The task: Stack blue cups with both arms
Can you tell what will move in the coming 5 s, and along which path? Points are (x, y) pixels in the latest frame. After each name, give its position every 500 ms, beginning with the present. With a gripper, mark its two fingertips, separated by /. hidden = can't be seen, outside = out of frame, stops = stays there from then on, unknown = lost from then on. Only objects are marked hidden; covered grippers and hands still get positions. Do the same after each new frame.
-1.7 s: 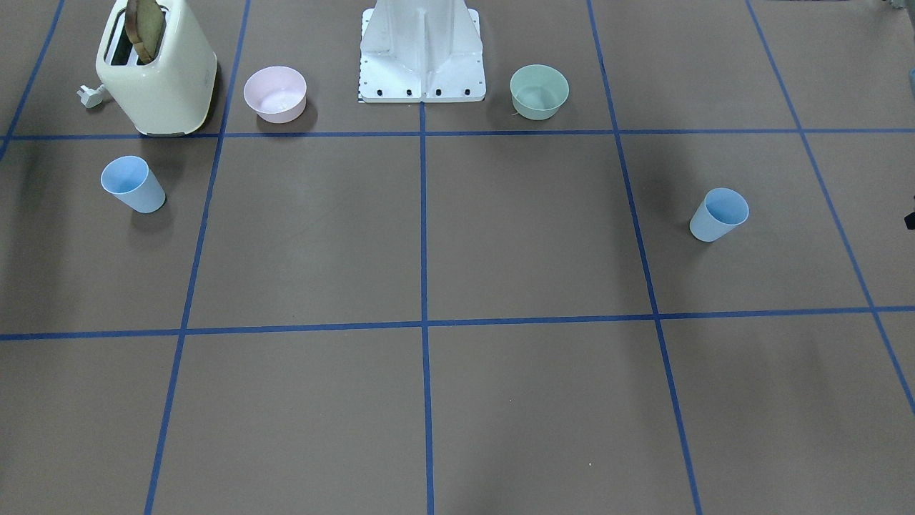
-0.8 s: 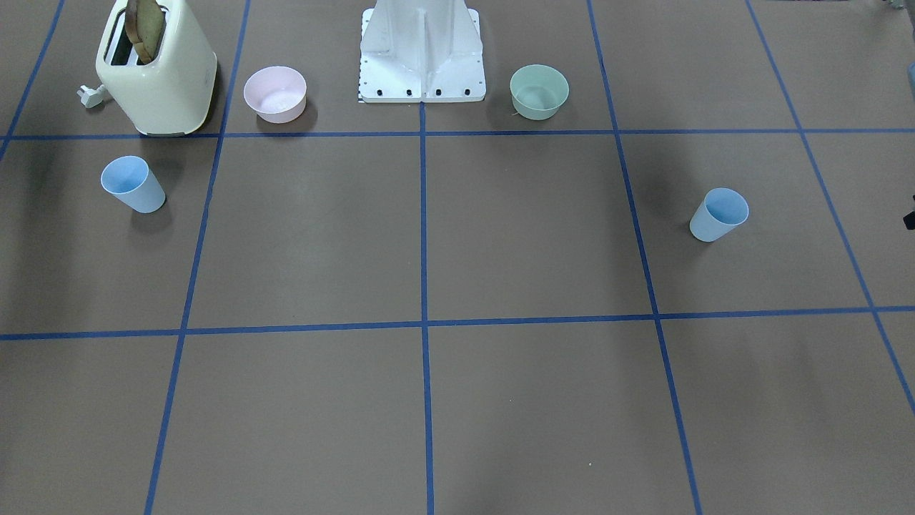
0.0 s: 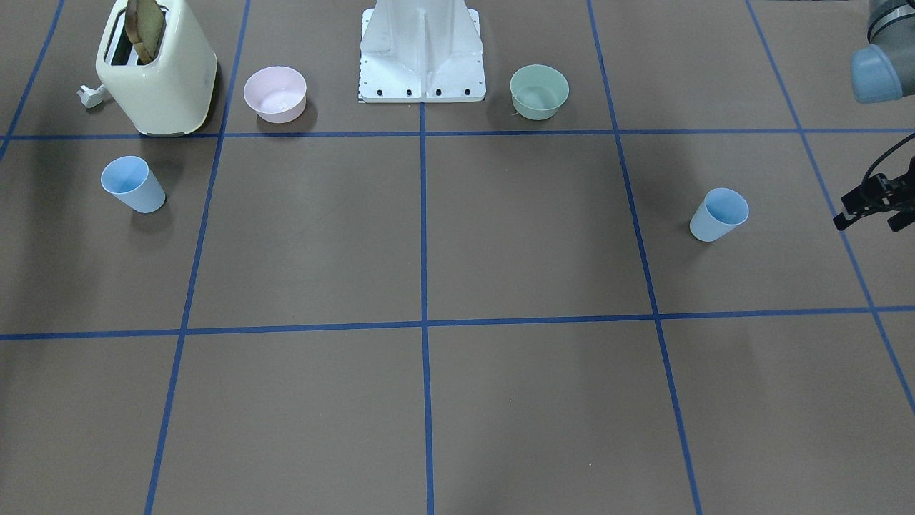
light blue cup: (718, 215) (718, 215) (718, 215) (718, 215) (718, 215) (717, 214) (714, 211) (710, 208) (663, 213) (616, 218) (550, 216)
robot's left gripper: (890, 228)/(839, 226) (841, 225)/(795, 223) (801, 219)/(758, 217) (779, 213)/(737, 210) (772, 207)/(733, 203) (751, 209)/(734, 207) (741, 209)/(728, 207) (732, 206)/(731, 206) (714, 205)/(713, 205) (663, 215)/(662, 215) (558, 207)/(557, 208)
robot's right gripper: outside outside outside (19, 161)/outside (38, 158)/outside (54, 157)/outside (66, 158)/(12, 178) (69, 158)/(15, 178) (74, 158)/(21, 178) (90, 161)/(38, 181) (95, 167)/(46, 185)

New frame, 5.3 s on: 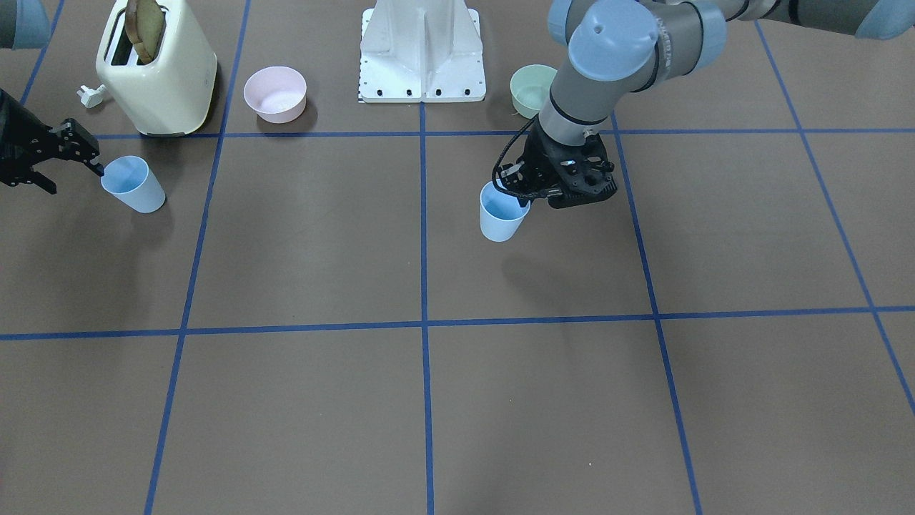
light blue cup: (503, 212) (462, 219) (442, 227) (429, 233) stops
light blue cup: (133, 185) (133, 185) (133, 185) (134, 184) (139, 183) (146, 185) (160, 190) (182, 197) (235, 196) (301, 198) (364, 202)
robot's left gripper: (524, 203)/(523, 203) (482, 209)/(481, 209) (456, 220)/(455, 220) (450, 223)/(449, 224) (450, 223)/(448, 224) (450, 223)/(449, 224) (454, 224)/(443, 226) (453, 224)/(432, 226) (462, 220)/(429, 223) (509, 211)/(473, 212) (576, 225)/(537, 224)
robot's right gripper: (100, 174)/(56, 190) (114, 183)/(70, 198) (127, 182)/(87, 197) (127, 186)/(103, 195) (117, 191)/(116, 191) (126, 195)/(125, 195) (132, 198)/(131, 199) (158, 208)/(156, 209) (208, 207)/(207, 208) (278, 204)/(277, 205) (342, 208)/(341, 209)

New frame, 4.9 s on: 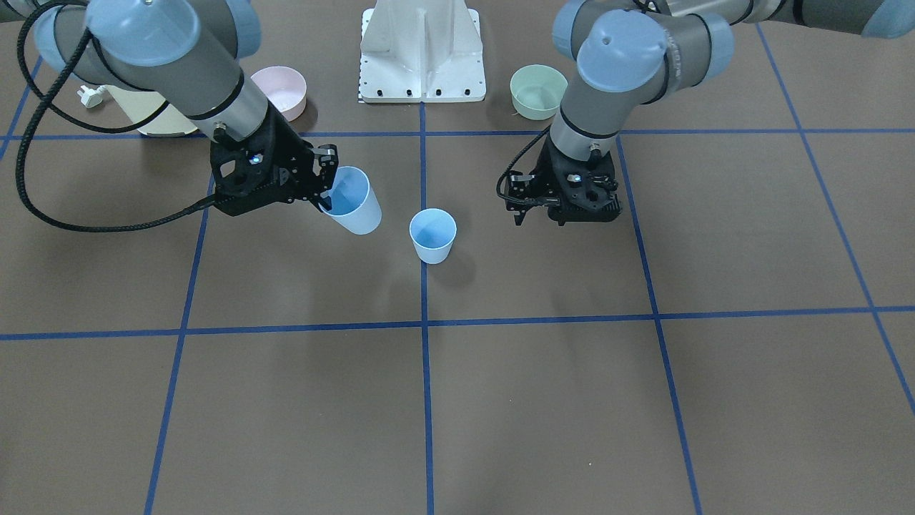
light blue cup: (350, 200) (402, 207) (427, 210) (434, 213) (434, 223) (433, 230) stops
robot's left gripper: (558, 222)/(520, 221) (622, 232)/(576, 230) (640, 234)/(592, 232) (642, 235)/(593, 233) (643, 236)/(594, 233) (646, 236)/(596, 234) (696, 237)/(641, 236) (808, 241)/(747, 235) (893, 233)/(831, 224) outside/(912, 227) outside
robot's right gripper: (329, 209)/(327, 209) (378, 212)/(376, 213) (409, 217)/(407, 218) (413, 215)/(412, 216) (411, 216)/(409, 217) (423, 215)/(390, 223) (372, 257)/(310, 264) (239, 330)/(168, 331) (53, 336)/outside outside outside

